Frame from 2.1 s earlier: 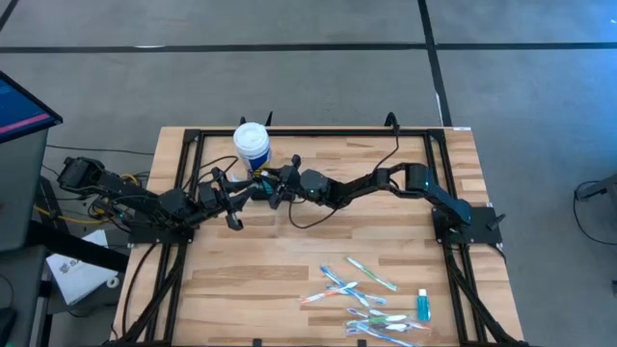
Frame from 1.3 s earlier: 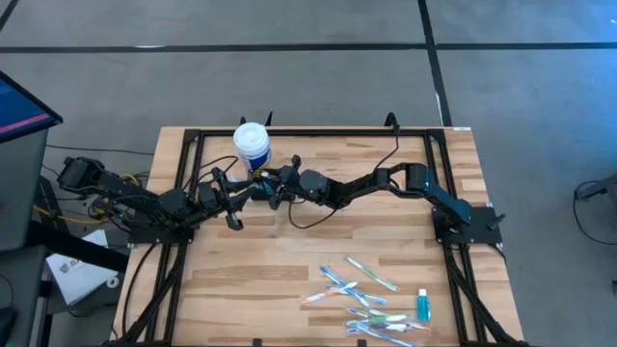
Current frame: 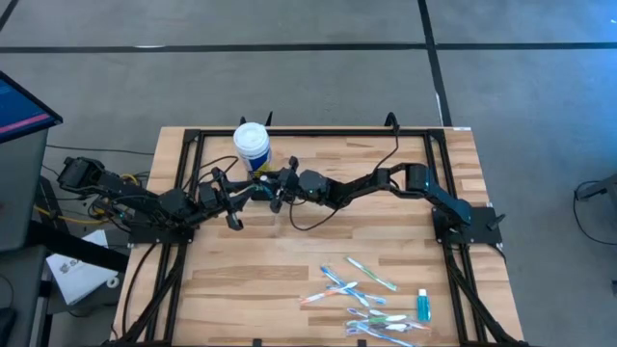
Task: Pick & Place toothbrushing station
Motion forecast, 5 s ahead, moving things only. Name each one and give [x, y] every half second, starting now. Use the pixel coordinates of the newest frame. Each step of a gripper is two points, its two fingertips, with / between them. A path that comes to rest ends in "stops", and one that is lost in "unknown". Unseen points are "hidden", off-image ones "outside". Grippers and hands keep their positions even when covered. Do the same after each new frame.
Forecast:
robot's right gripper: [259, 181]/[262, 175] [259, 181]/[262, 175] [259, 181]/[262, 174] [259, 182]/[263, 173] [261, 177]/[264, 169] [277, 186]/[280, 177] [314, 218]/[316, 211] [345, 242]/[347, 235] [365, 258]/[368, 250] [378, 277]/[381, 269] [382, 285]/[386, 278]

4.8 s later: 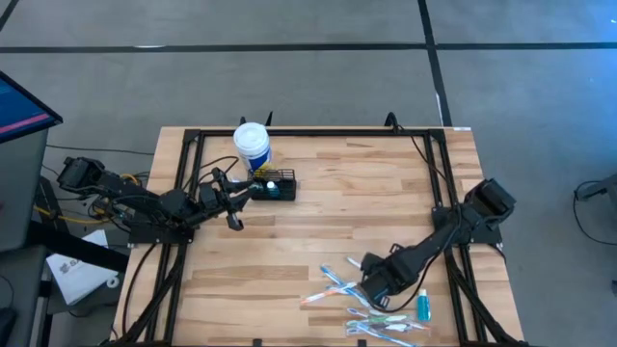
green and white toothbrush: [371, 274] [371, 274] [374, 275] [375, 273] [371, 258] [363, 245] [354, 235] [344, 225] [335, 223] [325, 222] [315, 225]
robot's left gripper: [255, 183]/[257, 188] [255, 183]/[257, 188] [255, 183]/[257, 188] [255, 183]/[257, 188] [255, 183]/[257, 188] [264, 192]/[265, 197] [274, 200]/[274, 205] [303, 204]/[303, 208] [320, 207]/[320, 209] [317, 213]/[317, 214] [314, 218]/[313, 218]
robot's right gripper: [383, 283]/[387, 276] [381, 285]/[385, 279] [385, 287]/[388, 281] [388, 280]/[389, 280] [386, 264]/[386, 264] [376, 248]/[376, 248] [369, 234]/[369, 234] [358, 223]/[358, 223] [350, 220]/[350, 220] [337, 214]/[337, 214] [325, 218]/[325, 218]

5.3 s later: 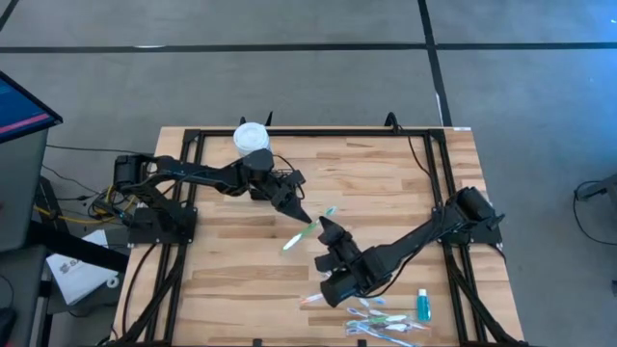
green and white toothbrush: [309, 228] [306, 227] [302, 227] [300, 227] [300, 227] [297, 221] [278, 208] [268, 191] [263, 179] [258, 175] [254, 172]
robot's left gripper: [310, 222]/[310, 222] [309, 223]/[309, 223] [310, 224]/[309, 223] [309, 224]/[308, 224] [308, 225]/[308, 225] [307, 219]/[306, 220] [282, 204]/[282, 204] [272, 185]/[272, 185] [267, 165]/[267, 165] [260, 157]/[260, 157] [255, 157]/[255, 158]
robot's right gripper: [321, 218]/[321, 218] [319, 217]/[319, 217] [313, 215]/[313, 215] [312, 215]/[312, 215] [313, 220]/[312, 218] [316, 230]/[315, 227] [320, 226]/[320, 223] [319, 223]/[319, 219] stops

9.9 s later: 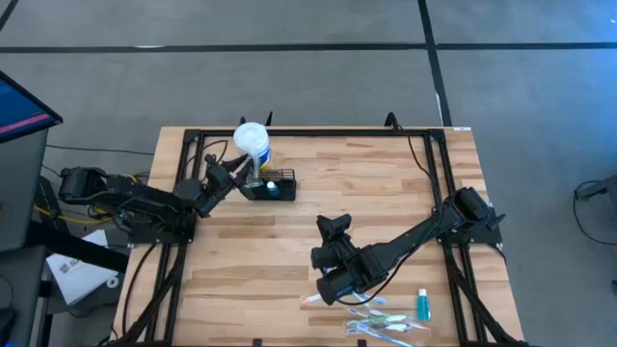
orange and white toothbrush: [329, 292] [329, 292] [329, 292] [329, 292] [329, 292] [329, 292] [329, 291] [329, 290] [329, 286] [329, 280] [328, 261]
robot's left gripper: [249, 155]/[253, 159] [244, 154]/[249, 157] [242, 155]/[249, 160] [253, 171]/[257, 177] [262, 185]/[265, 192] [265, 192]/[267, 199] [265, 192]/[267, 199] [265, 192]/[267, 199] [266, 192]/[268, 199] [266, 194]/[268, 200] [270, 199]/[271, 205]
robot's right gripper: [318, 220]/[318, 217] [318, 221]/[318, 217] [317, 222]/[318, 218] [324, 251]/[324, 245] [336, 279]/[335, 273] [344, 287]/[344, 281] [348, 291]/[347, 285] [348, 290]/[347, 285] [347, 286]/[347, 286] [347, 276]/[347, 276] [344, 254]/[344, 254]

